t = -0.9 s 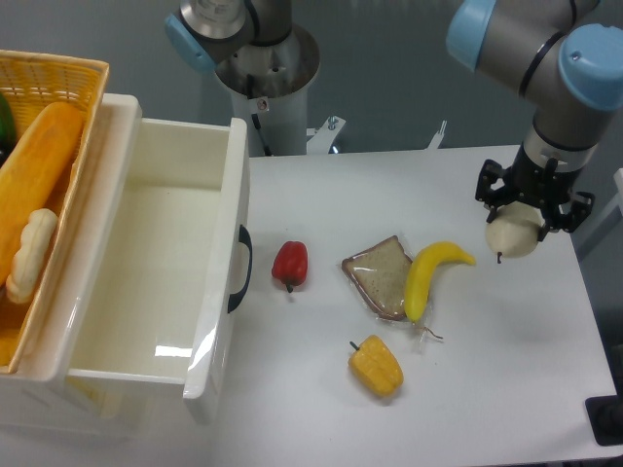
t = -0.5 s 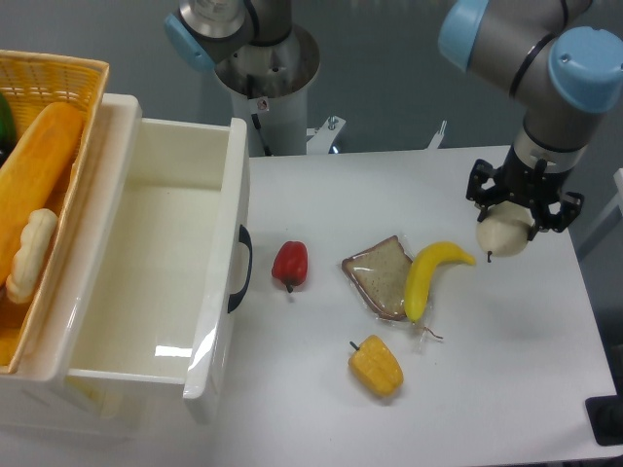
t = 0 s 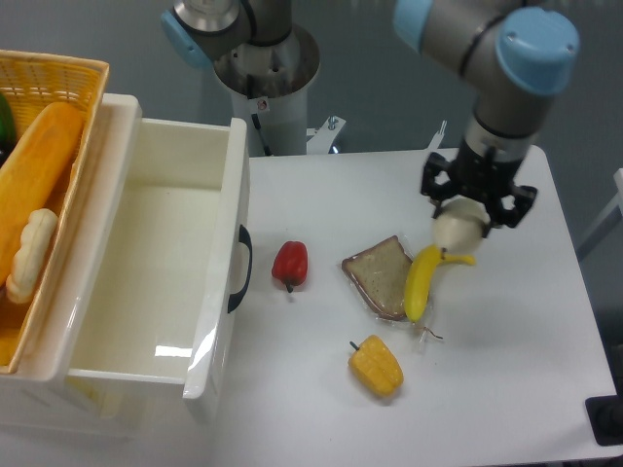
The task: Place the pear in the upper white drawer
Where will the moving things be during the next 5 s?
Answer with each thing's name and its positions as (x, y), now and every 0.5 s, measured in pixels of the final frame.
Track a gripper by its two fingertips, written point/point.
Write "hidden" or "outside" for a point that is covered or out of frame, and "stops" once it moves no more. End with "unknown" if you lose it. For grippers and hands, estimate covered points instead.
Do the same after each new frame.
pale cream pear: (458, 227) (372, 218) (287, 209) (201, 200) (186, 226) (171, 251) (162, 266) (170, 290) (175, 298) (174, 288) (176, 287)
gripper: (466, 231)/(453, 226) (390, 205)/(376, 201) (288, 194)/(274, 189) (210, 203)/(197, 196) (187, 230)/(175, 222) (183, 258)/(169, 247) (179, 271)/(159, 249) (188, 278)/(147, 234) (197, 261)/(153, 221) (311, 236)/(247, 212) (427, 245)/(366, 232)

